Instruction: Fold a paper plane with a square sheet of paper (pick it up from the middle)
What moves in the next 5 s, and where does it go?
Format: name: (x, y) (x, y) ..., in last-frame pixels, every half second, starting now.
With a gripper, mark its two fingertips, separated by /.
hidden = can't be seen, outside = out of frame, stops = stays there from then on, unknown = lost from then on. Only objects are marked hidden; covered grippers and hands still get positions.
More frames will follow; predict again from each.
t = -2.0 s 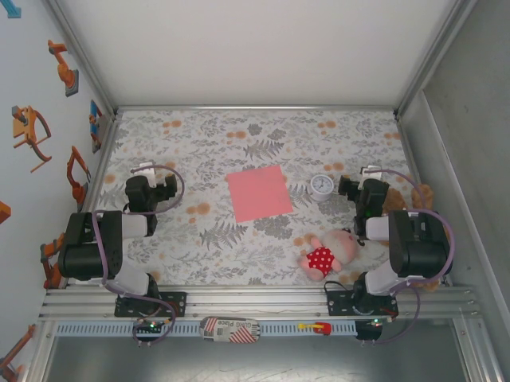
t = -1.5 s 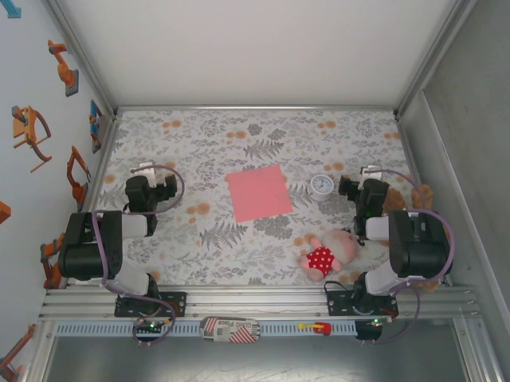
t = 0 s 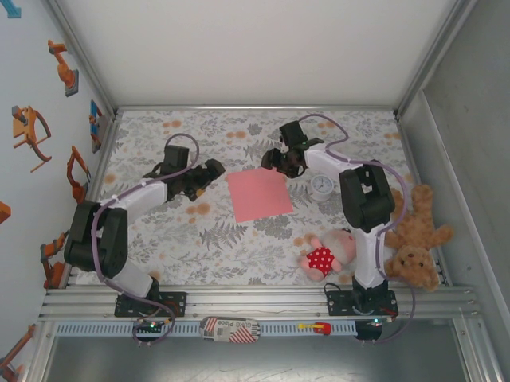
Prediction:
pink paper sheet: (259, 193) (256, 199) (252, 207) (251, 209) (251, 208) (250, 206) (247, 204) (245, 203) (241, 202) stops
robot's left gripper: (205, 187)/(223, 173) (218, 190)/(232, 178) (226, 201)/(238, 193) (226, 203)/(239, 196) (226, 205)/(239, 198) (226, 206)/(241, 197) (228, 205)/(245, 195) (231, 207)/(249, 199) (225, 205)/(245, 197) (218, 204)/(238, 196) (222, 207)/(243, 197)
robot's right gripper: (265, 165)/(279, 171) (264, 174)/(276, 179) (265, 187)/(276, 193) (270, 202)/(279, 205) (268, 205)/(277, 208) (267, 204)/(275, 207) (257, 201)/(264, 204) (252, 200)/(259, 203) (255, 201)/(261, 204) stops

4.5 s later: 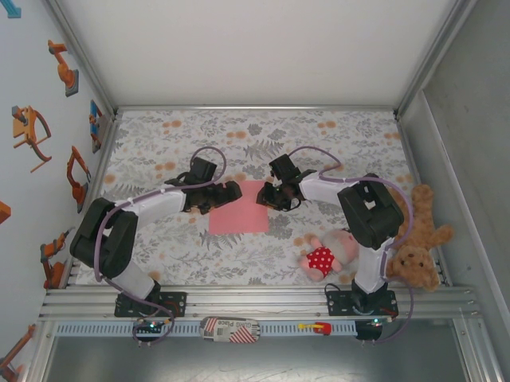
pink paper sheet: (238, 206) (238, 204) (236, 202) (234, 203) (231, 201) (229, 178) (233, 177) (236, 175) (239, 176) (268, 166) (271, 178)
robot's left gripper: (218, 204)/(238, 196) (222, 207)/(243, 197) (223, 207)/(241, 198) (223, 207)/(239, 199) (222, 202)/(229, 199) (229, 176)/(233, 173) (233, 168)/(236, 165) (229, 177)/(232, 174) (227, 180)/(232, 175) (193, 183)/(210, 171) (189, 194)/(207, 182)
robot's right gripper: (259, 203)/(266, 205) (257, 202)/(263, 205) (247, 202)/(253, 204) (246, 202)/(251, 204) (256, 191)/(264, 194) (247, 163)/(258, 172) (242, 162)/(249, 171) (243, 168)/(248, 173) (249, 174)/(249, 174) (275, 161)/(275, 161) (251, 175)/(251, 175)

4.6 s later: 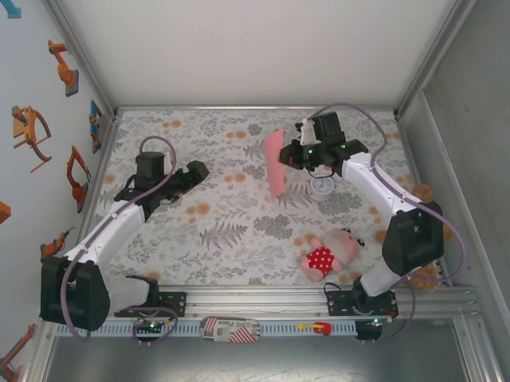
pink paper sheet: (275, 163) (271, 182) (266, 201) (253, 199) (240, 197) stops
robot's left gripper: (188, 184)/(207, 172) (191, 195)/(209, 182) (221, 201)/(237, 192) (216, 196)/(232, 187) (201, 198)/(216, 186) (214, 206)/(230, 195) (223, 204)/(236, 196) (222, 205)/(231, 199) (221, 206)/(231, 201) stops
robot's right gripper: (278, 159)/(278, 159) (247, 178)/(247, 178) (252, 189)/(252, 189) (250, 187)/(250, 187) (233, 181)/(233, 181) (242, 192)/(243, 192) (241, 192)/(242, 192) (240, 189)/(244, 191) (254, 180)/(261, 183) (262, 185)/(269, 188) (260, 184)/(267, 187)

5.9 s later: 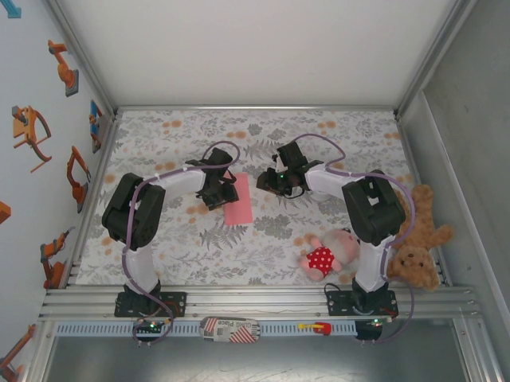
robot's left gripper: (222, 208)/(234, 204) (222, 208)/(234, 204) (222, 208)/(234, 204) (222, 208)/(234, 204) (222, 206)/(235, 202) (225, 184)/(234, 181) (242, 194)/(242, 194) (240, 202)/(241, 202) (233, 202)/(233, 202) (216, 196)/(216, 196) (238, 196)/(239, 195)
robot's right gripper: (258, 186)/(265, 189) (253, 192)/(257, 193) (246, 194)/(247, 194) (244, 197)/(244, 197) (245, 199)/(245, 199) stops

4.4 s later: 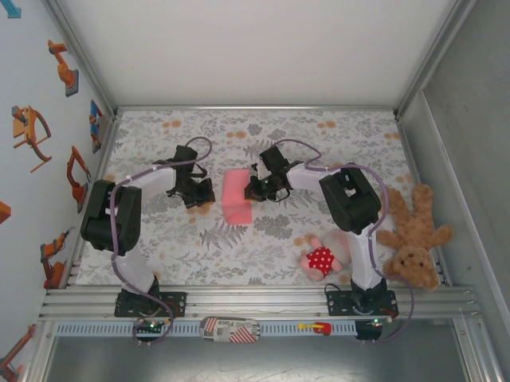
robot's left gripper: (213, 202)/(214, 202) (239, 195)/(239, 195) (217, 197)/(218, 197) (233, 192)/(233, 192) (218, 189)/(218, 189) (234, 184)/(234, 183) (220, 181)/(220, 181) (228, 174)/(228, 173) (227, 177)/(227, 177) (216, 172)/(216, 172) (235, 180)/(236, 180)

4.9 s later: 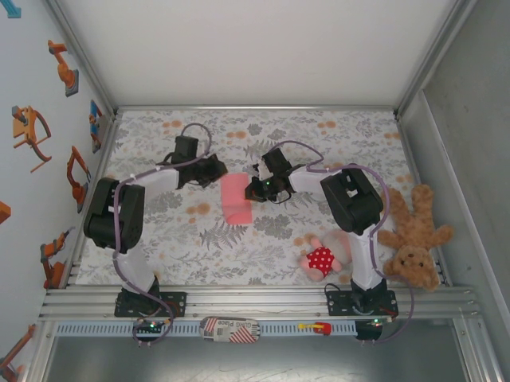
robot's left gripper: (227, 172)/(228, 172) (238, 203)/(238, 203) (228, 213)/(229, 212) (219, 204)/(220, 204) (227, 206)/(227, 206) (224, 209)/(225, 209) (229, 220)/(229, 220) (214, 215)/(216, 214) (229, 188)/(234, 183) (236, 191)/(242, 186) (235, 192)/(240, 187)
robot's right gripper: (248, 201)/(248, 201) (248, 201)/(248, 201) (248, 201)/(248, 201) (248, 201)/(248, 201) (248, 201)/(248, 201) (248, 201)/(248, 201) (248, 201)/(248, 201) (250, 196)/(251, 197) (258, 184)/(269, 189) (266, 205)/(275, 211) (262, 209)/(270, 214)

